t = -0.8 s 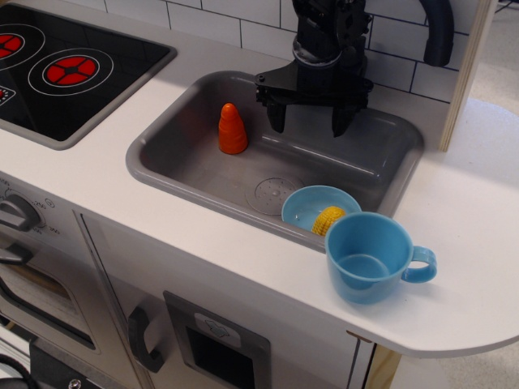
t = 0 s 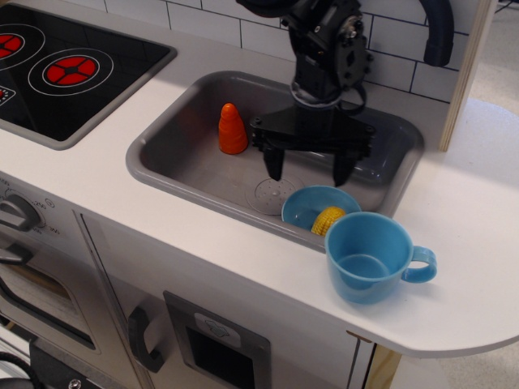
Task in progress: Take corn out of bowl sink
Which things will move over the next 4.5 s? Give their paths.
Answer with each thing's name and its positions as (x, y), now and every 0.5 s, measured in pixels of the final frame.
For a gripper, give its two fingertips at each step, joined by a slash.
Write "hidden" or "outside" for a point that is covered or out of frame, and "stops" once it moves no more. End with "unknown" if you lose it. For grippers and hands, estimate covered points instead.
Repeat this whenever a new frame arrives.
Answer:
yellow toy corn: (328, 223) (328, 223) (328, 223) (328, 223) (322, 222) (321, 223) (318, 183) (318, 145) (314, 161) (309, 168)
black robot gripper: (276, 180)/(340, 185) (283, 193)/(349, 200) (288, 207)/(354, 214) (291, 213)/(357, 221) (294, 221)/(348, 226) (300, 228)/(344, 227) (297, 187)/(339, 184) (297, 148)/(338, 144) (295, 163)/(334, 161) (283, 171)/(335, 171)

